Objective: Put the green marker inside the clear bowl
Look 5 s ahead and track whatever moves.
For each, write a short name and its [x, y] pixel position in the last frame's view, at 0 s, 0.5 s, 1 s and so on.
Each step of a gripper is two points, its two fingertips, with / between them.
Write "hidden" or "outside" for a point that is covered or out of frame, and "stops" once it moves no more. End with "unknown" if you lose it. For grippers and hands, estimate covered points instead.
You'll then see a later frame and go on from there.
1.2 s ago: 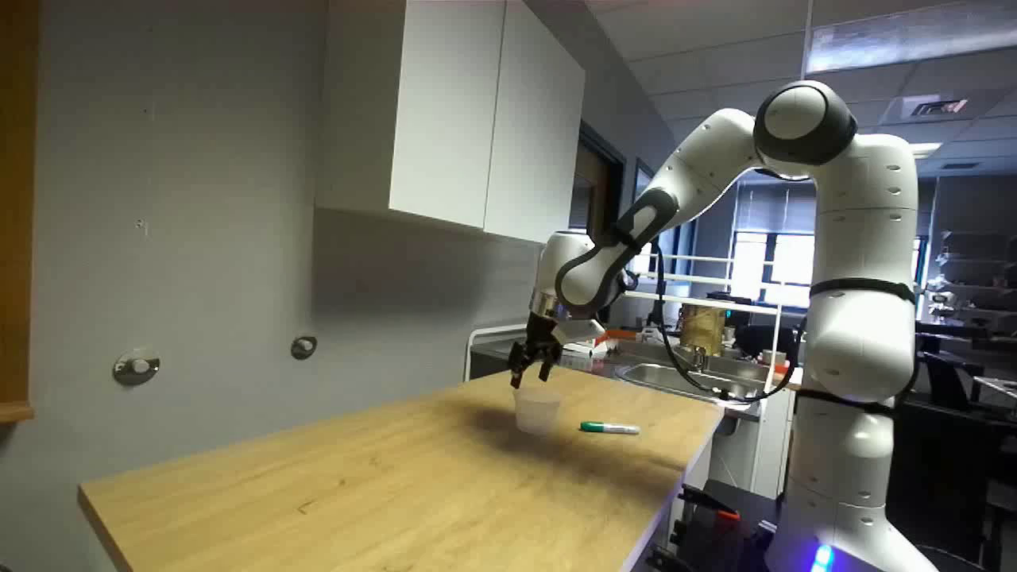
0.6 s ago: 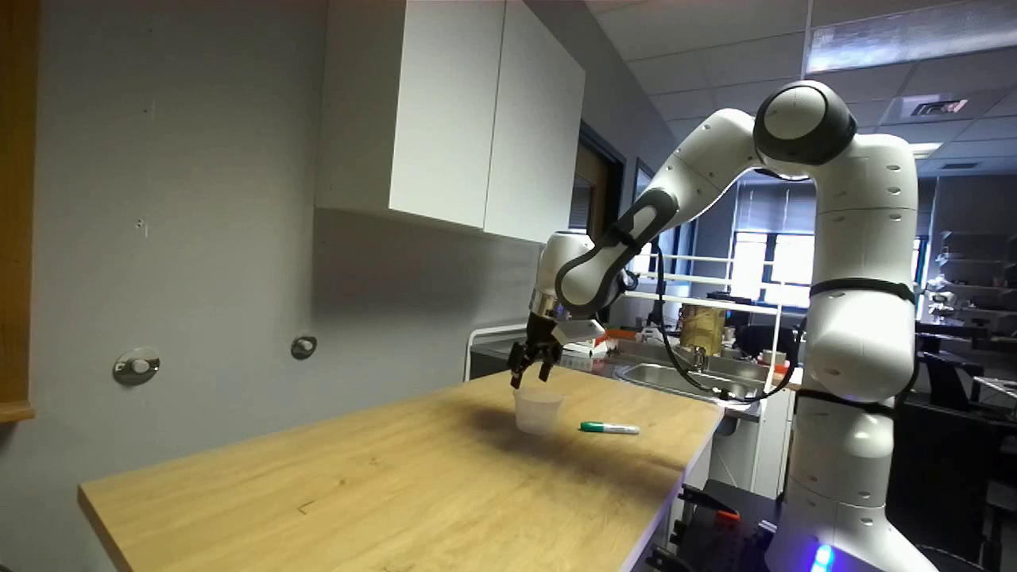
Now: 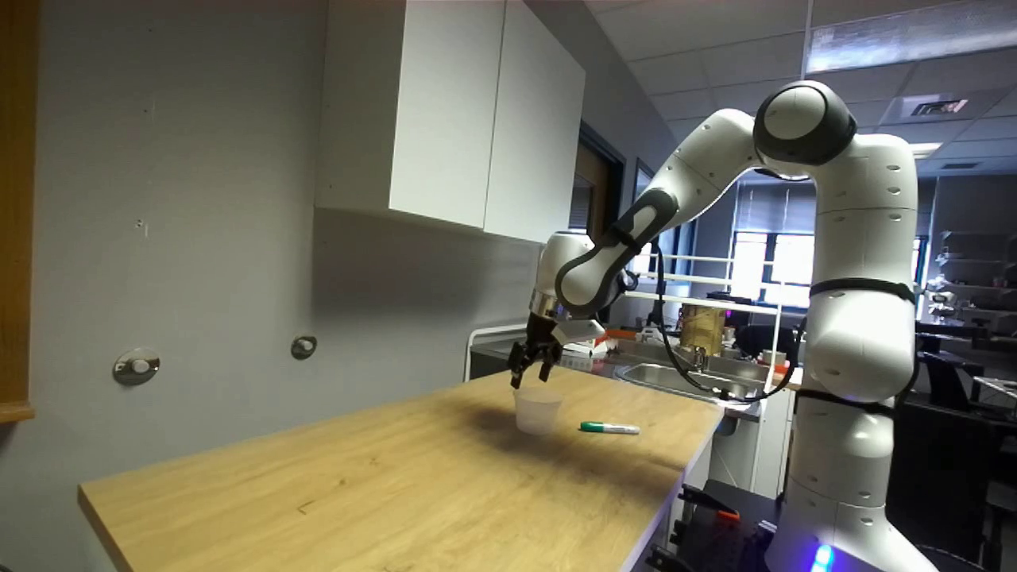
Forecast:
green marker: [609, 427] [609, 427] [609, 427] [609, 427] [609, 427] [609, 427] [609, 427] [609, 427] [609, 427] [612, 426] [597, 407]
gripper: [542, 378]/[516, 384] [543, 377]/[518, 383] [546, 372]/[521, 378] [573, 377]/[545, 378] [596, 394]/[566, 392] [617, 404]/[592, 409] [617, 401]/[601, 409] [600, 407]/[594, 418] [607, 425]/[604, 436] [604, 426]/[602, 431] [596, 421]/[595, 422]

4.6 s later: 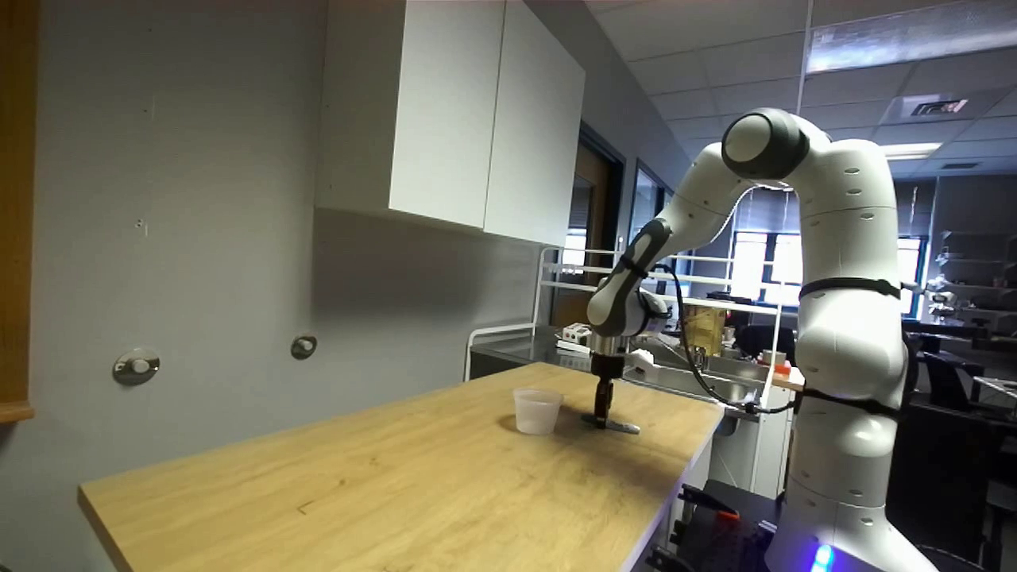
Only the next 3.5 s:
green marker: [612, 424] [594, 403] [577, 383] [567, 371] [557, 359] [543, 351] [556, 400] [607, 438]
clear plastic bowl: [537, 410] [537, 410] [537, 410] [537, 410] [537, 410] [537, 410] [539, 410] [568, 414]
gripper: [603, 425]/[601, 429] [591, 417]/[590, 419] [571, 380]/[568, 381] [567, 353]/[564, 354] [554, 348]/[551, 348] [538, 342]/[535, 343] [520, 352]/[517, 353] [525, 361]/[509, 366]

